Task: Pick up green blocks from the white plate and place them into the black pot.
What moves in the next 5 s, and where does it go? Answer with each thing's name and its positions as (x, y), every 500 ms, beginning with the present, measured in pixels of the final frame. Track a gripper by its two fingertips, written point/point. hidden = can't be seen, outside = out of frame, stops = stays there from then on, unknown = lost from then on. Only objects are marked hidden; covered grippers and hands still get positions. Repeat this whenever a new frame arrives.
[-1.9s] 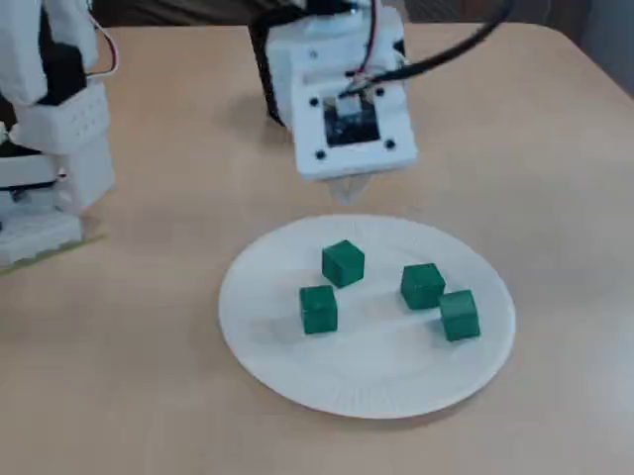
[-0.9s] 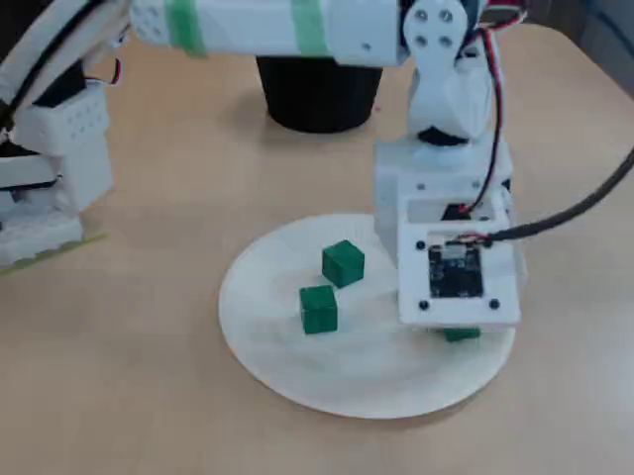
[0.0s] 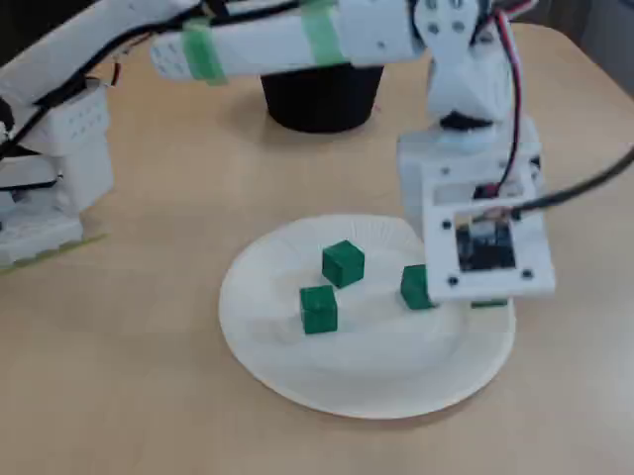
green block: (487, 283) hidden hidden (334, 24) hidden hidden hidden hidden hidden hidden hidden
green block: (423, 286) (423, 286) (423, 286) (423, 286) (423, 286) (423, 286) (423, 286) (423, 286) (423, 286) (431, 286) (483, 118)
gripper: (466, 304)/(494, 303) outside outside (326, 21)/outside outside (382, 242)/(382, 242) (443, 278)/(469, 270) (404, 278)/(468, 269) (406, 271)/(470, 263) (404, 295)/(430, 294) (475, 218)/(502, 211)

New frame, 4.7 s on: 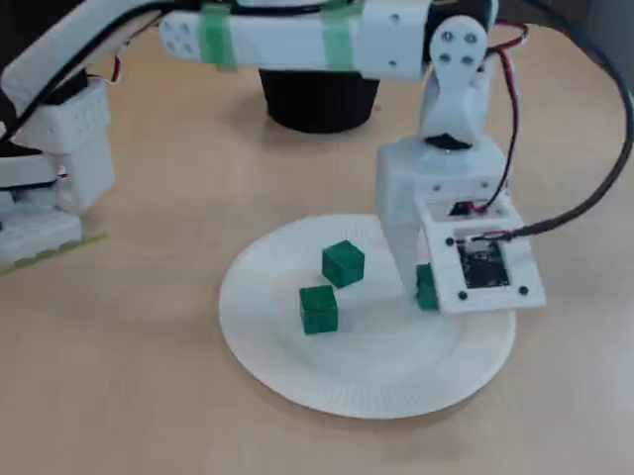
green block: (436, 286) (515, 6) hidden (338, 1) hidden hidden hidden hidden hidden hidden hidden
green block: (343, 263) (343, 263) (343, 263) (343, 263) (343, 263) (343, 263) (343, 263) (343, 263) (343, 263) (387, 245) hidden
gripper: (416, 294)/(440, 292) (508, 28)/(535, 10) outside (335, 4)/outside (320, 15)/outside (363, 127)/(363, 127) (311, 191)/(311, 191) (304, 207)/(339, 235) (315, 244)/(350, 273) (372, 246)/(391, 254) outside

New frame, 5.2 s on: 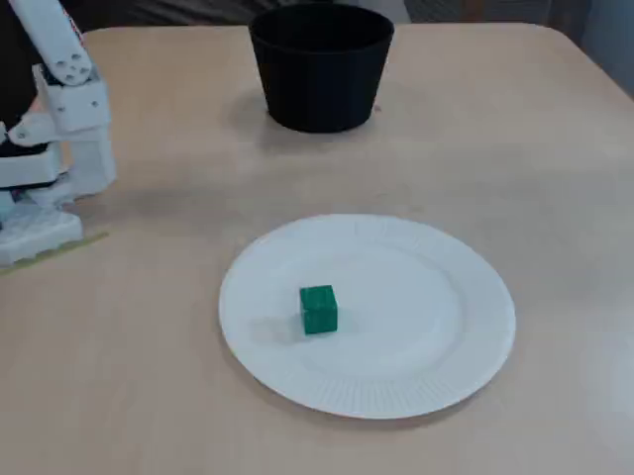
gripper: outside (312, 13)/outside (310, 20)/outside (357, 117)/(357, 117) (302, 230)/(302, 230) (266, 279)/(368, 282) (266, 289)/(368, 296) (275, 306)/(349, 312) (309, 292)/(335, 293) outside outside

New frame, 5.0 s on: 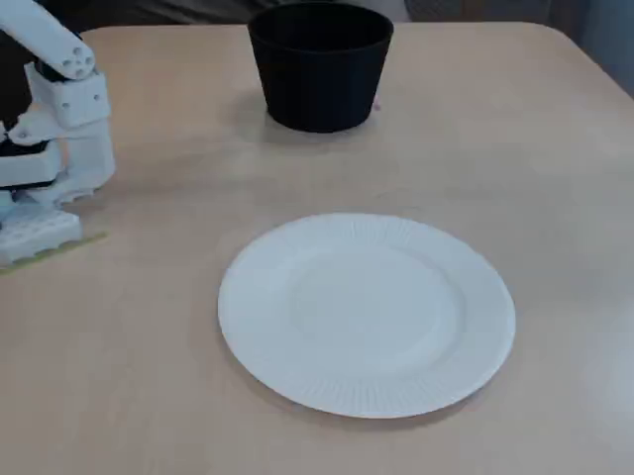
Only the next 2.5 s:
gripper: outside outside outside (325, 55)/(325, 55) (274, 139)/(274, 139) (267, 167)/(267, 167)

